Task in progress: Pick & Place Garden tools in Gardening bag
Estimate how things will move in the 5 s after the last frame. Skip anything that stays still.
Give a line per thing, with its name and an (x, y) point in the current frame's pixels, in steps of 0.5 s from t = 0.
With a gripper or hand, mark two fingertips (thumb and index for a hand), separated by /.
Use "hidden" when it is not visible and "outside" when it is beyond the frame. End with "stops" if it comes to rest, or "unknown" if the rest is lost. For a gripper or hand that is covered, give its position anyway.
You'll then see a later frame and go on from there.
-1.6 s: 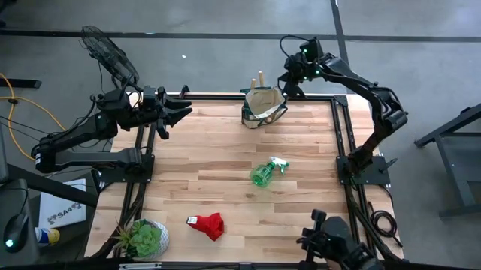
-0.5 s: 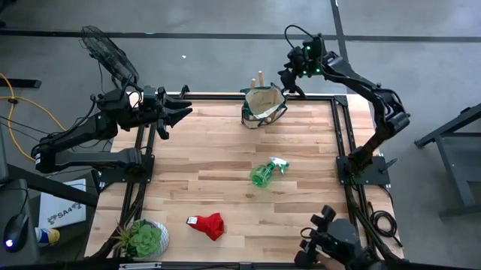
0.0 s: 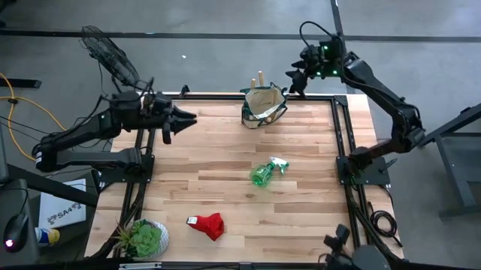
green spray bottle: (267, 172) (267, 172) (267, 172) (267, 172) (267, 172) (267, 172) (267, 172) (268, 175) (269, 177) (273, 143) (275, 103)
robot's left gripper: (196, 115)/(197, 120) (206, 123)/(207, 127) (205, 127)/(205, 131) (203, 131)/(203, 135) (203, 132)/(203, 136) (202, 133)/(203, 137) (202, 134)/(203, 138) (202, 134)/(203, 138) (202, 135)/(203, 139) (202, 134)/(203, 138) (203, 131)/(204, 134)
robot's right gripper: (286, 73)/(291, 66) (290, 112)/(291, 104) (288, 137)/(294, 133) (284, 157)/(293, 155) (283, 167)/(291, 166) (280, 171)/(289, 170) (278, 172)/(286, 171) (280, 172)/(283, 172) (280, 174)/(280, 173) (279, 143)/(279, 143) (286, 92)/(286, 92)

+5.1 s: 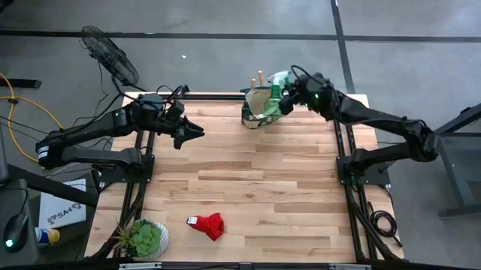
green spray bottle: (275, 94) (263, 90) (257, 96) (257, 100) (258, 101) (260, 103) stops
human hand: outside (342, 249)/(332, 242) (326, 245)/(312, 236) (320, 242)/(303, 234) (319, 241)/(301, 232) (318, 239)/(301, 229) (324, 238)/(309, 228) (338, 248)/(326, 240) outside outside outside
robot's right gripper: (285, 86)/(286, 86) (269, 74)/(269, 73) (257, 82)/(257, 81) (255, 84)/(255, 83) (257, 87)/(256, 87) (259, 93)/(259, 92) (261, 95)/(259, 92) (264, 88)/(263, 81) (277, 75)/(281, 70) (280, 90)/(280, 90) (282, 95)/(282, 95)

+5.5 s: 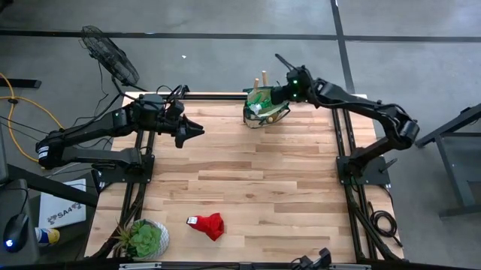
red gardening glove: (208, 225) (208, 225) (208, 225) (208, 225) (208, 225) (208, 225) (208, 226) (209, 228) (227, 225) (254, 189) (262, 160)
robot's left gripper: (203, 128)/(204, 131) (202, 129)/(204, 132) (200, 132)/(202, 135) (202, 151)/(201, 156) (204, 187)/(203, 193) (196, 212)/(195, 218) (195, 215)/(192, 230) (199, 214)/(196, 226) (214, 225)/(215, 226) (243, 196)/(243, 196) (253, 168)/(253, 169)
robot's right gripper: (279, 90)/(279, 90) (277, 102)/(277, 102) (278, 97)/(278, 97) (281, 116)/(281, 116) (283, 140)/(283, 139) (284, 154)/(284, 154) (285, 161)/(285, 161) (286, 167)/(286, 167) (290, 170)/(290, 170) (288, 172)/(288, 172) (285, 170)/(285, 170)

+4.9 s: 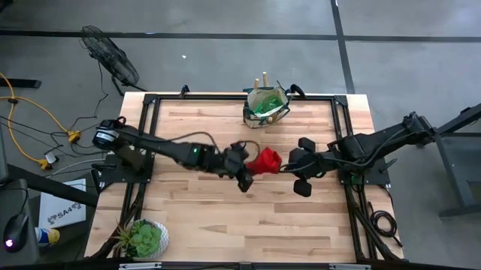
red gardening glove: (263, 163) (260, 151) (260, 149) (261, 146) (262, 144) (264, 143) (267, 141) (267, 130) (273, 110) (270, 99) (266, 99)
robot's left gripper: (254, 171)/(254, 172) (251, 160)/(251, 160) (253, 154)/(254, 154) (254, 155)/(254, 155) (255, 155)/(255, 155) (253, 144)/(254, 145) (247, 136)/(248, 139) (230, 122)/(231, 127) (220, 127)/(221, 132) (212, 130)/(213, 135) (210, 130)/(210, 134)
robot's right gripper: (285, 171)/(285, 171) (282, 168)/(281, 161) (271, 154)/(269, 139) (267, 149)/(266, 138) (267, 144)/(267, 144) (271, 143)/(271, 143) (276, 140)/(276, 140) (277, 134)/(277, 134) (282, 113)/(282, 113) (279, 97)/(279, 96) (273, 98)/(273, 98)

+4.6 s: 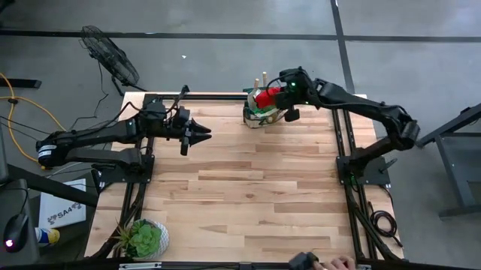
human hand: (352, 262)/(341, 256) (347, 259)/(337, 252) (342, 255)/(332, 248) (346, 263)/(337, 257) outside outside outside outside outside outside outside
robot's left gripper: (211, 131)/(212, 136) (210, 130)/(210, 134) (210, 129)/(210, 133) (209, 129)/(210, 133) (203, 129)/(203, 133) (194, 128)/(194, 133) (193, 133)/(193, 138) (193, 131)/(193, 136) (189, 134)/(189, 139) stops
robot's right gripper: (276, 96)/(276, 96) (272, 99)/(272, 99) (271, 101)/(271, 101) (271, 99)/(272, 91) (273, 101)/(278, 88) (287, 131)/(289, 121) (292, 139)/(292, 130) (296, 140)/(295, 133) (301, 142)/(300, 135) stops

